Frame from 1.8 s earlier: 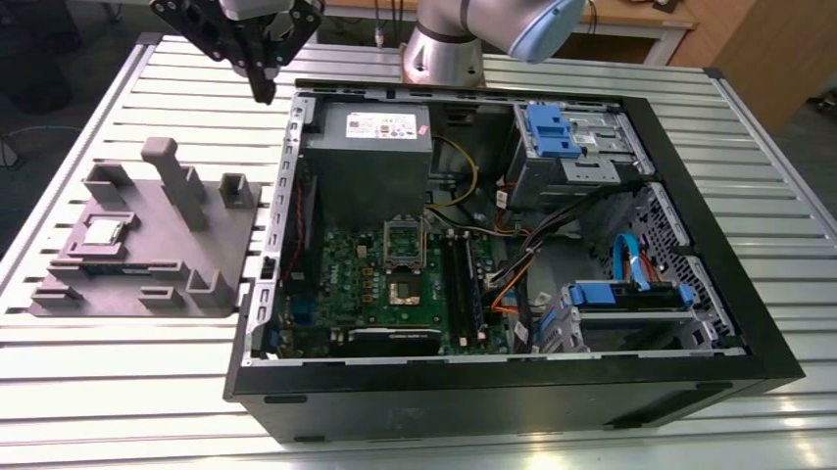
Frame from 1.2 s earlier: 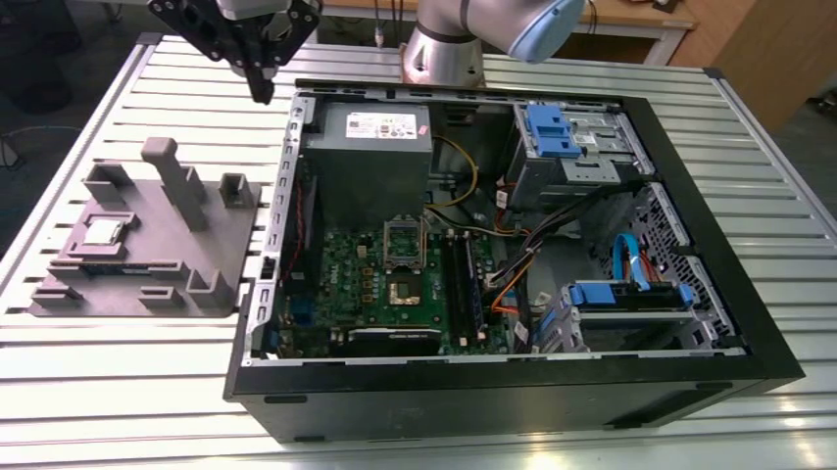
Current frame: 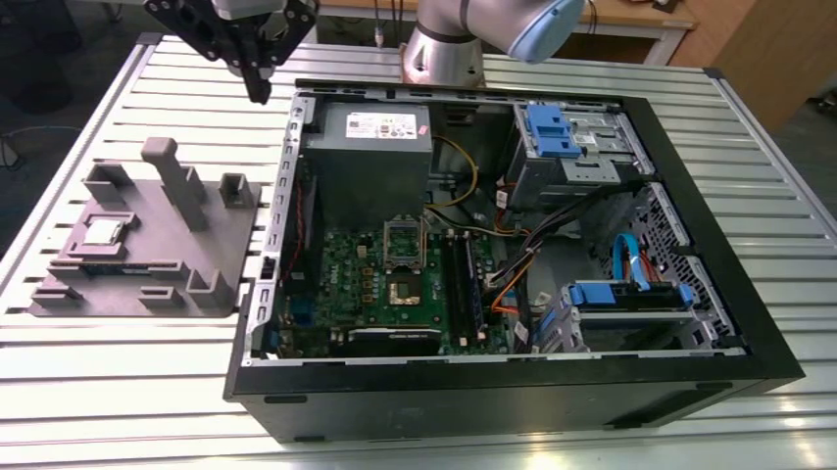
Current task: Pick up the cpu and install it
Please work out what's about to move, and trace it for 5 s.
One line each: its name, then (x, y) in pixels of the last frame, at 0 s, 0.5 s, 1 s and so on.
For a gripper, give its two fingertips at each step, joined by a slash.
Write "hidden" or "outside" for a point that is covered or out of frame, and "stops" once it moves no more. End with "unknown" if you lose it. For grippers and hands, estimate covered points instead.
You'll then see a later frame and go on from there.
gripper: (264, 103)/(264, 103) (263, 103)/(263, 103) (261, 103)/(261, 103) (259, 103)/(259, 103) (256, 103)/(256, 103) (252, 103)/(251, 103) (247, 103)/(247, 103) (244, 103)/(243, 103) (240, 103)/(240, 103) (237, 103)/(237, 103) (233, 103)/(233, 103)

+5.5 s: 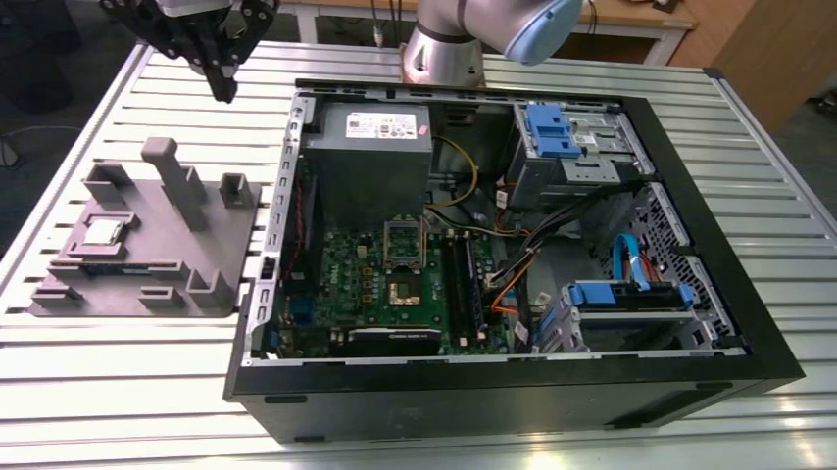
gripper: (230, 103)/(230, 103) (228, 103)/(227, 103) (226, 103)/(226, 103) (224, 103)/(224, 103) (222, 103)/(222, 103) (220, 103)/(220, 103) (218, 103)/(218, 103) (216, 103)/(216, 103) stops

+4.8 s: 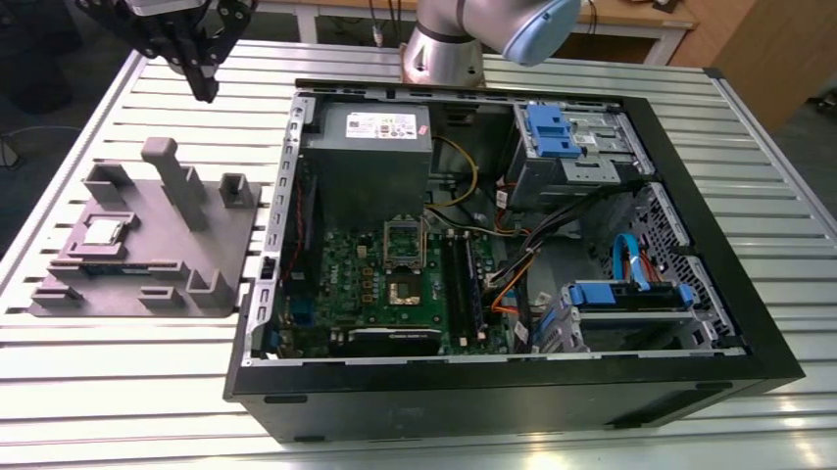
gripper: (212, 103)/(211, 103) (209, 103)/(209, 103) (207, 103)/(207, 103) (205, 103)/(205, 103) (203, 103)/(203, 103) (201, 103)/(201, 103) (199, 103)/(199, 103) (198, 103)/(198, 103) (196, 103)/(196, 103) stops

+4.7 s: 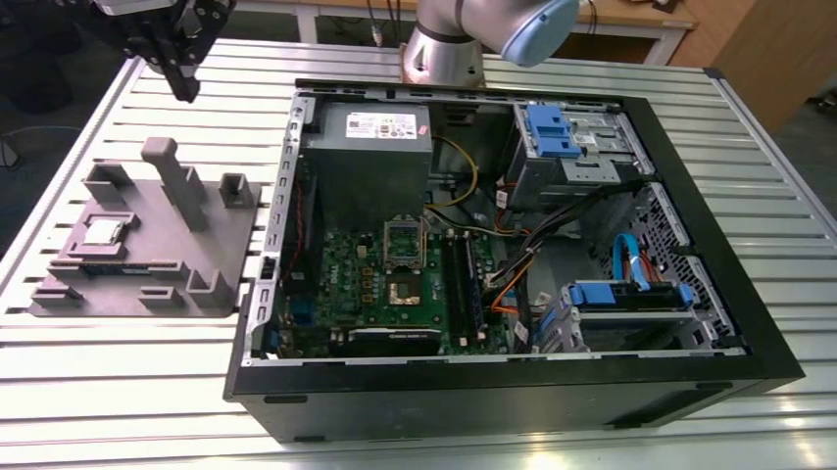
gripper: (193, 103)/(193, 103) (188, 103)/(187, 103) (183, 103)/(182, 103) (178, 103)/(178, 103) (174, 103)/(173, 103) (169, 103)/(169, 103) (166, 103)/(165, 103) (162, 103)/(162, 103) (159, 103)/(159, 103) stops

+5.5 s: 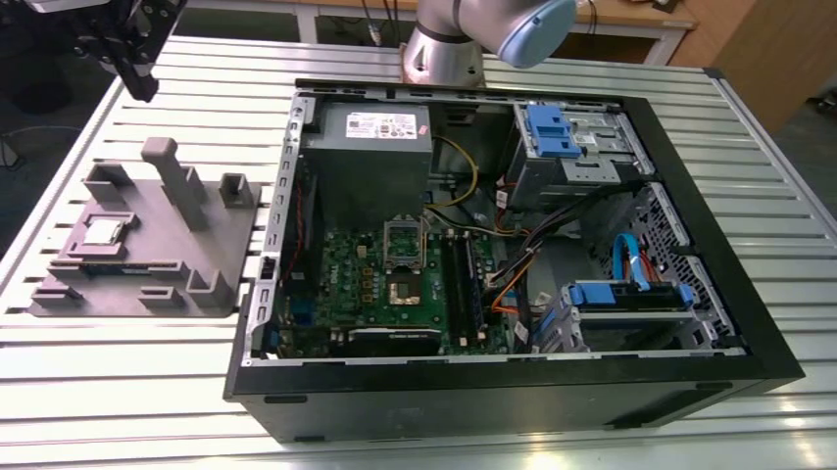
gripper: (151, 103)/(151, 103) (149, 103)/(149, 103) (147, 103)/(147, 103) (145, 103)/(145, 103) (143, 103)/(143, 103) (138, 103)/(138, 103) (133, 103)/(132, 103) (126, 103)/(125, 103) (119, 103)/(119, 103) stops

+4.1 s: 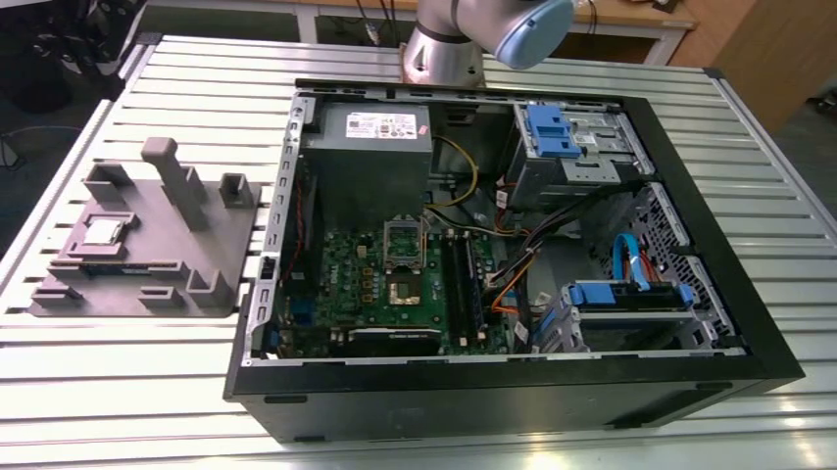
gripper: (118, 103)/(118, 103) (118, 103)/(118, 103) (117, 103)/(117, 103) (114, 103)/(114, 103) (110, 103)/(109, 103) (108, 103)/(108, 103) (108, 103)/(107, 103) (106, 103)/(106, 102) stops

